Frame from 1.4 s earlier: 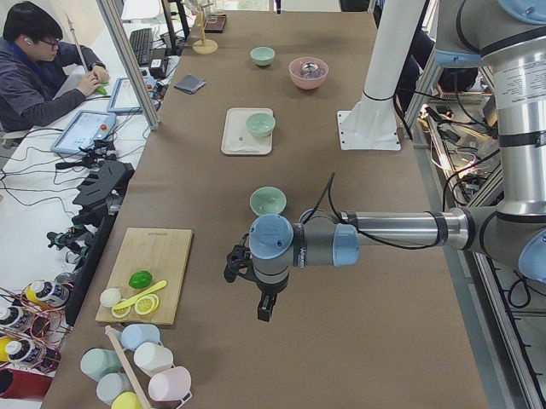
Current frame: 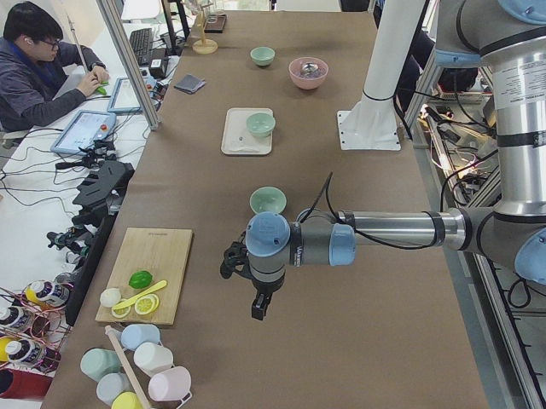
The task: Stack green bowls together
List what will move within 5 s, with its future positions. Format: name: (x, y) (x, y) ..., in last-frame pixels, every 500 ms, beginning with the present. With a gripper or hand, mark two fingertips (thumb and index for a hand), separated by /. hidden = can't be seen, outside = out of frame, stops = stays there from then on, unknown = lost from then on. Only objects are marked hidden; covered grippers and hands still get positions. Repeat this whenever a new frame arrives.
robot's left gripper: (262, 312)/(274, 282) (247, 304)/(263, 276) (229, 299)/(248, 273) (230, 286)/(248, 260) (235, 261)/(248, 235) (236, 242)/(244, 217) (245, 226)/(250, 205) (253, 219)/(257, 202) (257, 217)/(260, 206) (259, 217)/(261, 209) (260, 216)/(261, 213)
robot's right gripper: (273, 10)/(271, 2) (267, 8)/outside (268, 9)/(264, 1) (267, 19)/(264, 12) (265, 38)/(264, 32) (264, 46)/(264, 38) (264, 44)/(264, 36) (265, 40)/(264, 32) stops

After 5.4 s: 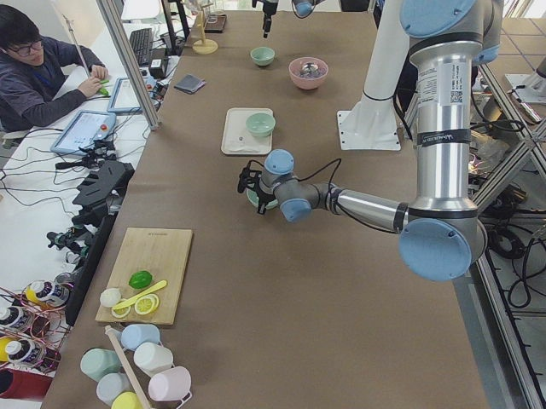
green bowl: (264, 193) (265, 161) (266, 129) (264, 119) (262, 118) (259, 116) (259, 118) stops
hand on the right: (95, 75)/(100, 80) (95, 75)/(100, 80) (95, 75)/(100, 80) (95, 75)/(100, 80) (95, 75)/(100, 81) (95, 76)/(100, 81) (95, 76)/(100, 81) (95, 76)/(100, 81) (95, 76)/(100, 81) (94, 76)/(99, 81) (82, 73)/(89, 78)
robot's left gripper: (260, 208)/(261, 207) (260, 185)/(260, 184) (263, 145)/(263, 144) (268, 124)/(268, 124) (262, 123)/(262, 122) (259, 126)/(259, 126) (259, 129)/(259, 128) (260, 131)/(260, 131) stops

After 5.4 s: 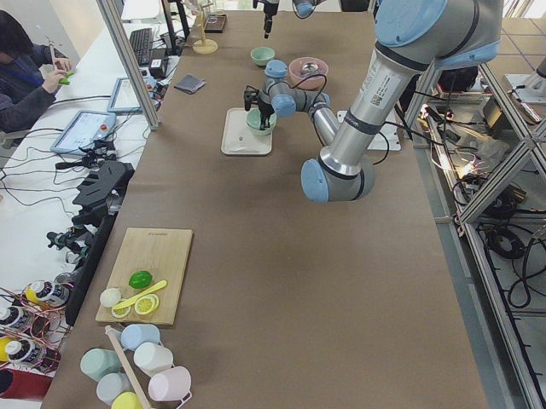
robot's left gripper: (262, 130)/(262, 130) (262, 131)/(262, 130) (262, 131)/(262, 130) (261, 131)/(261, 126) (259, 131)/(258, 115) (252, 162)/(255, 144) (246, 234)/(247, 209) (250, 270)/(251, 242) stops
robot's right gripper: (267, 39)/(266, 31) (267, 39)/(266, 31) (267, 39)/(266, 31) (266, 39)/(266, 31) (266, 39)/(266, 31) (267, 41)/(265, 32) (263, 43)/(262, 35) (261, 47)/(260, 39) (262, 50)/(261, 44) (262, 51)/(262, 46) (263, 52)/(263, 48)

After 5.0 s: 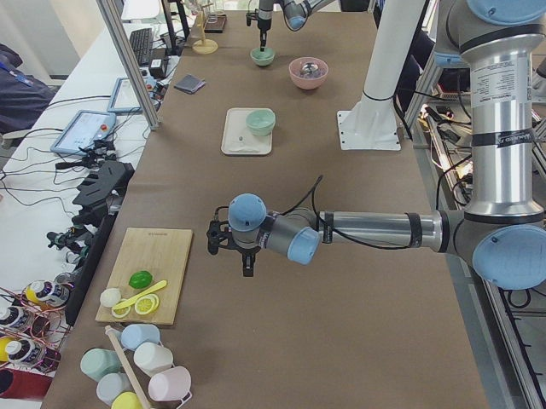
green bowl: (263, 56) (263, 57) (260, 59) (252, 65) (248, 74) (252, 89) (257, 104) (259, 113) (259, 115) stops
robot's right gripper: (263, 52)/(263, 48) (264, 52)/(264, 50) (262, 52)/(262, 51) (252, 53)/(252, 52) (249, 72)/(250, 72) (256, 90)/(256, 90) (263, 103)/(263, 102) (267, 107)/(268, 106) (266, 109)/(267, 108) stops

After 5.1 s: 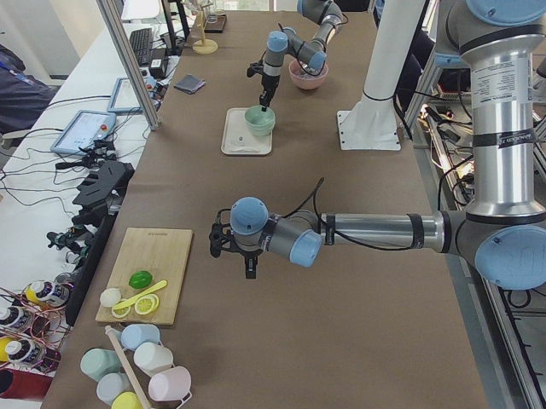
robot's left gripper: (251, 271)/(253, 243) (252, 272)/(253, 244) (255, 272)/(257, 244) (262, 282)/(267, 254) (268, 295)/(273, 264) (271, 301)/(275, 270) (270, 299)/(275, 267) (268, 293)/(274, 263) (269, 300)/(275, 269) (270, 304)/(276, 273) (271, 305)/(276, 274)
robot's right gripper: (265, 112)/(267, 110) (259, 107)/(264, 98) (249, 88)/(253, 78) (250, 61)/(251, 51) (258, 33)/(257, 24) (279, 17)/(278, 8) (285, 12)/(286, 3) stops

